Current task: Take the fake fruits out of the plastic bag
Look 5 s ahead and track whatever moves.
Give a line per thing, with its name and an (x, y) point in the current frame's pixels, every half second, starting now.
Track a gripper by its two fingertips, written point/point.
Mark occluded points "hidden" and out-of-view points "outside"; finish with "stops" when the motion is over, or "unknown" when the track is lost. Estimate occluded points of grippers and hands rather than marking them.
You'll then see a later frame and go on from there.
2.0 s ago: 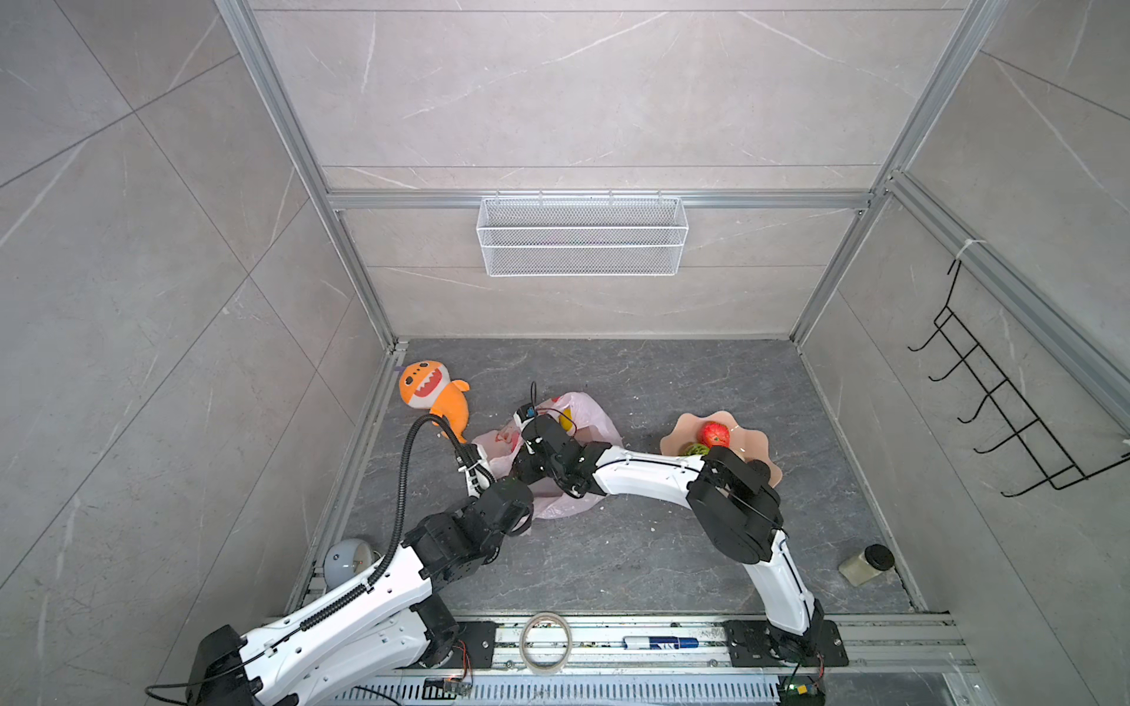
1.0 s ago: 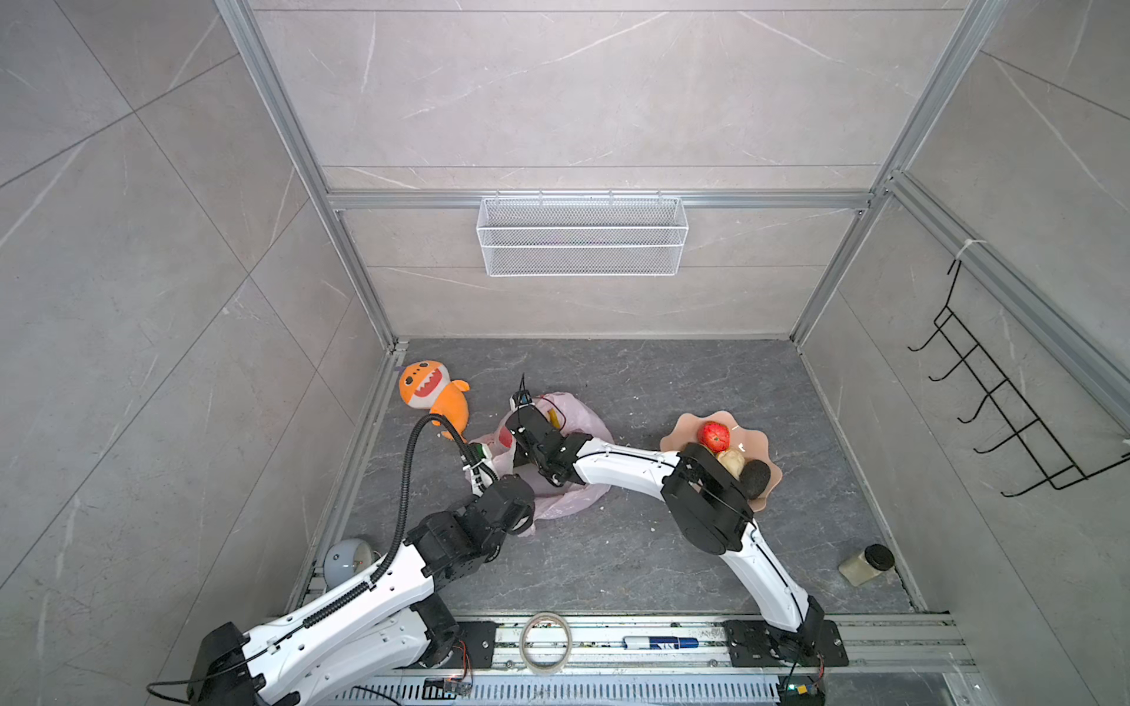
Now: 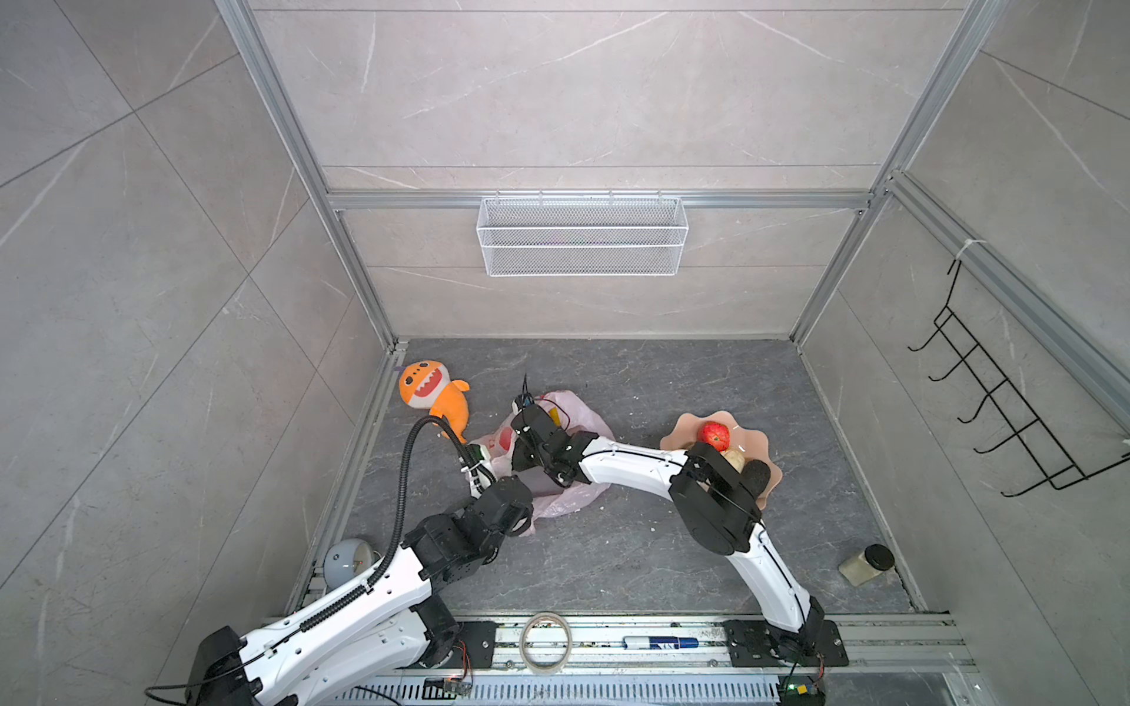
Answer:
robot's right gripper: (505, 448)/(529, 440) (513, 447)/(537, 438) (535, 455)/(559, 445) (579, 436)/(604, 426) (651, 425)/(677, 422) (663, 433)/(690, 431) (667, 430)/(694, 429) stops

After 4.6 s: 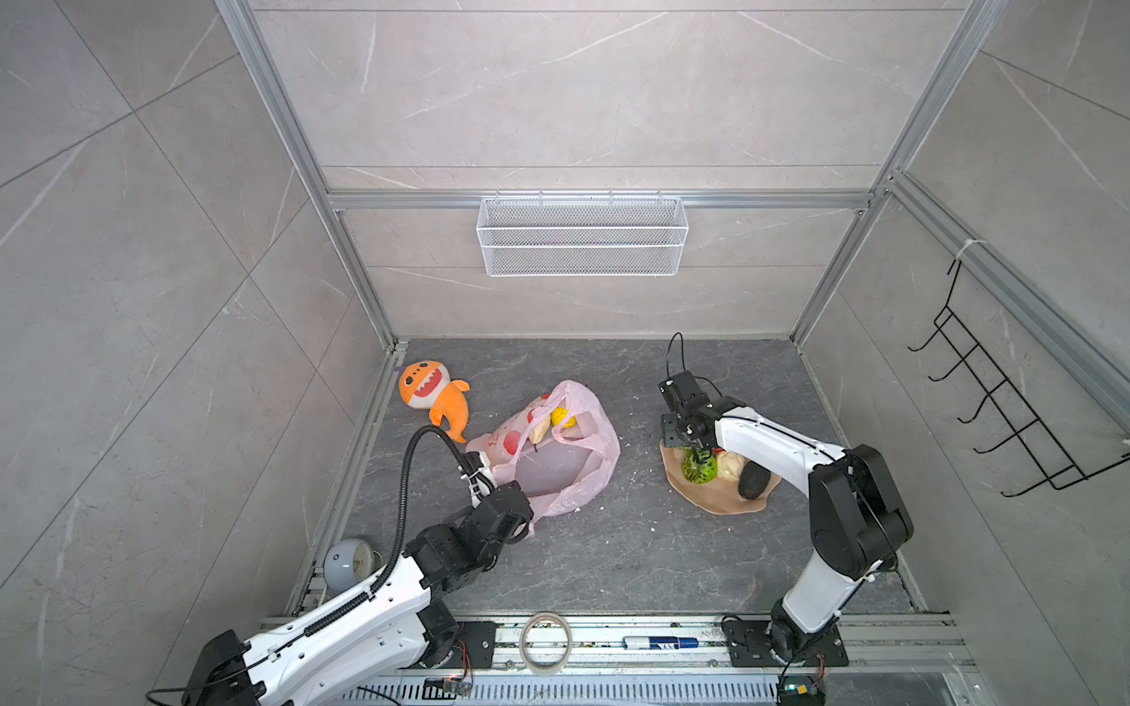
robot's right gripper: (671, 432)/(698, 431) (670, 433)/(699, 431) (670, 433)/(701, 431) (671, 429)/(704, 427) (654, 420)/(684, 417) (553, 453)/(578, 445) (520, 465)/(539, 460) (517, 448)/(542, 444) (519, 431)/(546, 431) stops

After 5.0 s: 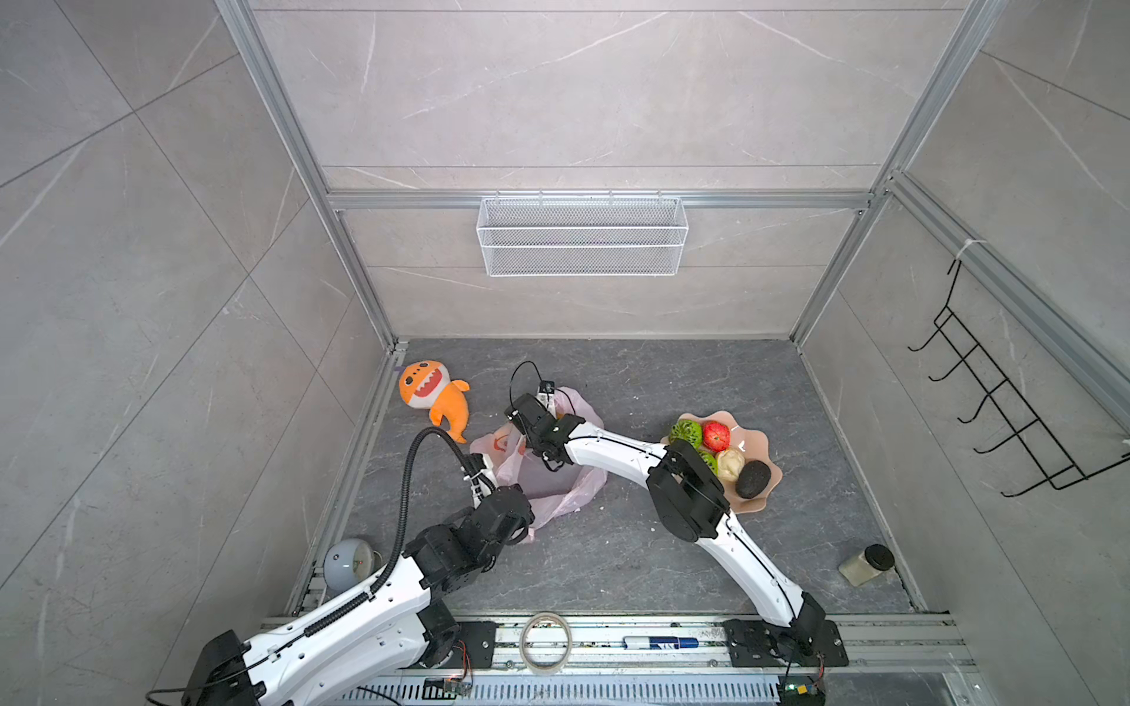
beige lumpy fruit: hidden hidden hidden hidden hidden (556, 439) (573, 437) (631, 425) (694, 415) hidden hidden
robot's right gripper: (523, 426)/(550, 428) (528, 426)/(547, 427) (530, 428)/(548, 429) (536, 439)/(553, 438) (540, 450)/(558, 447) (548, 456)/(565, 452) (566, 457)/(584, 453) (621, 443)/(640, 440) (695, 431)/(716, 427) (718, 434)/(739, 430) (736, 440)/(756, 437)

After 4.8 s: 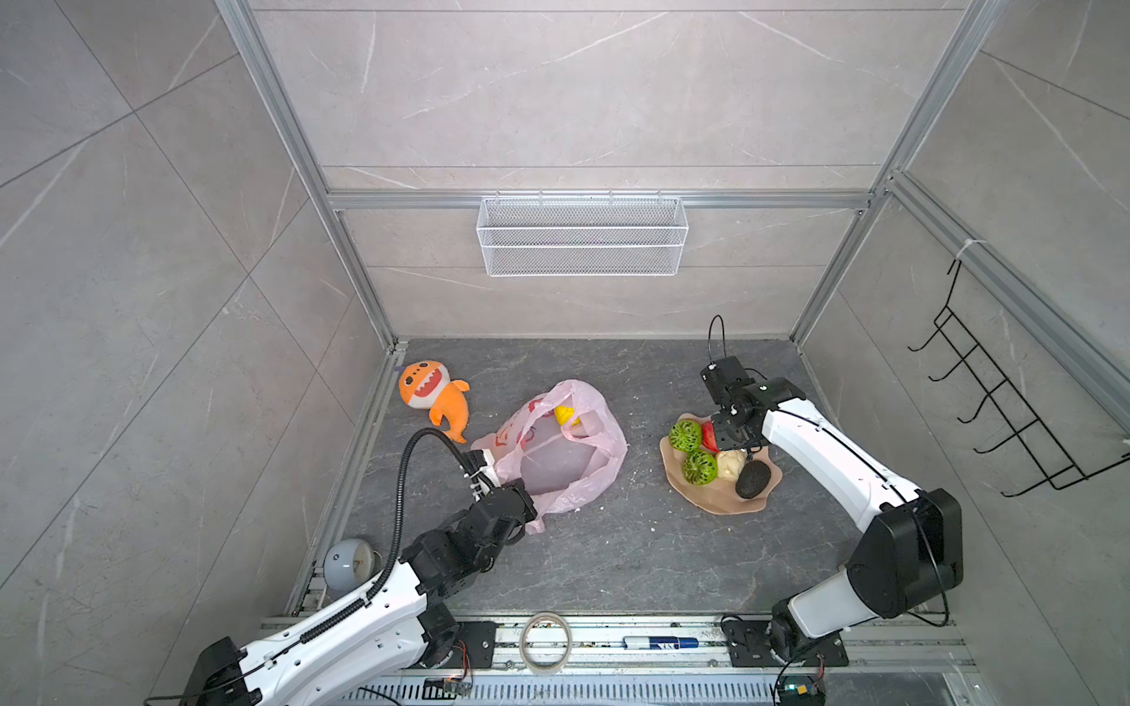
robot's right gripper: (732, 438)/(753, 435) (742, 434)/(762, 430) (739, 440)/(758, 435) (739, 444)/(758, 439) (738, 445)/(759, 439) (737, 449)/(762, 442) (738, 445)/(765, 439) (721, 429)/(750, 425) (623, 440)/(644, 432) (536, 459)/(549, 455) (531, 448)/(543, 445)

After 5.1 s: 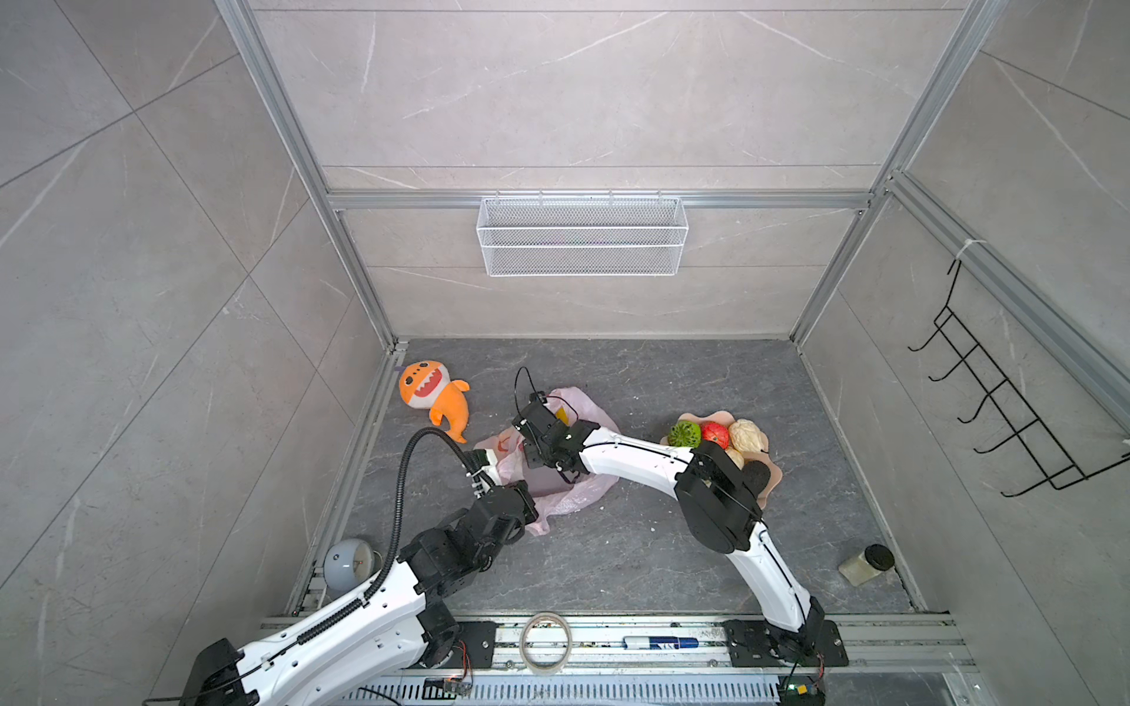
robot's right gripper: (534, 445)/(547, 442) (553, 418)/(573, 416) (554, 410)/(581, 408) (554, 404)/(585, 403) (549, 401)/(579, 400) (551, 402)/(581, 402) (551, 401)/(579, 401) (553, 401)/(577, 400) (561, 407)/(579, 405) (561, 420)/(578, 418) (566, 439)/(583, 436)

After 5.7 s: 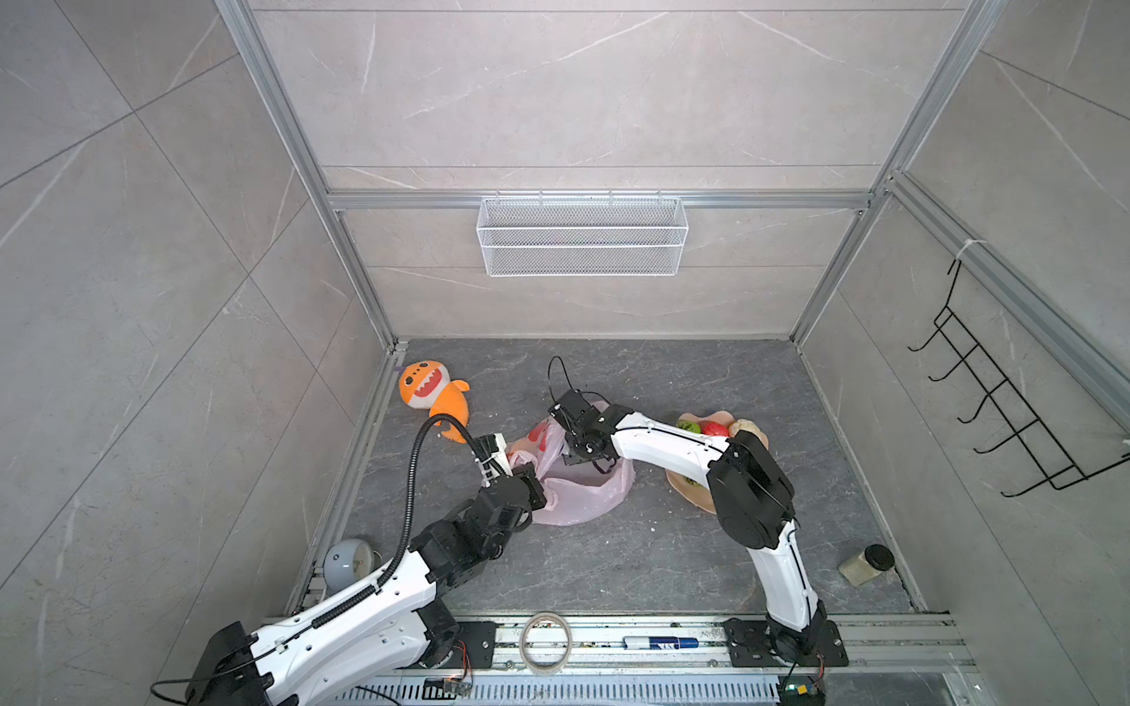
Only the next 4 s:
yellow fruit: hidden (572, 445) (572, 450) (570, 455) (581, 461) (586, 454) (597, 452) (619, 454) (646, 454)
robot's right gripper: (569, 451)/(587, 447) (571, 455)/(588, 450) (567, 458)/(584, 451) (570, 464)/(586, 456) (585, 477)/(601, 469) (589, 471)/(606, 463) (595, 468)/(611, 460) (612, 472)/(628, 465) (651, 469)/(668, 463)

